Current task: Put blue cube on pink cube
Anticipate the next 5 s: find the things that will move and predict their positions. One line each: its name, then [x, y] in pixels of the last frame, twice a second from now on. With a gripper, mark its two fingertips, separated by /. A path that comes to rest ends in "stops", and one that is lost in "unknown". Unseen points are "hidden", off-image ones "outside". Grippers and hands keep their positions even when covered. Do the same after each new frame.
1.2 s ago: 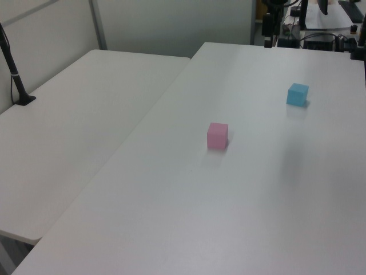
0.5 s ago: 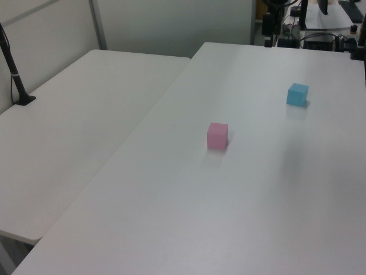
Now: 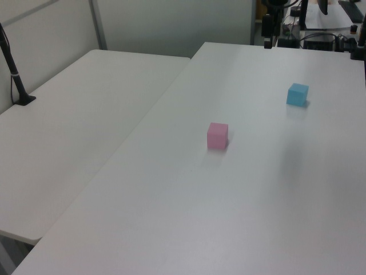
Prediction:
blue cube: [297, 95] [297, 95] [297, 95] [297, 95] [297, 95] [297, 95] [297, 95] [298, 94] [302, 81] [309, 43] [301, 24]
gripper: [276, 36]/[268, 48] [277, 35]/[269, 46] [297, 18]/[287, 28] [315, 19]/[305, 28] [312, 53]/[302, 63] [308, 77]/[298, 87] [304, 85]/[294, 96] [301, 92]/[295, 100] [303, 85]/[298, 92] [314, 39]/[309, 46] [303, 23]/[300, 29]

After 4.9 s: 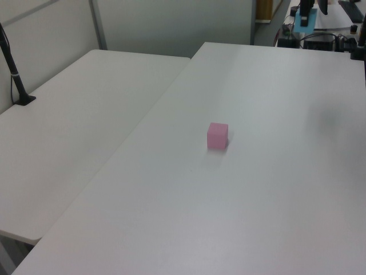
blue cube: [305, 20] [280, 40] [249, 66] [227, 93] [220, 109] [218, 115] [218, 119] stops
gripper: [307, 20]/[304, 27] [279, 40]/[279, 48] [250, 66]/[249, 75] [228, 93]/[225, 102] [221, 109]/[217, 118] [221, 112]/[218, 121] [220, 117]/[216, 126] [220, 115]/[214, 130] [219, 100]/[213, 115] [245, 54]/[238, 67] [278, 21]/[269, 32]

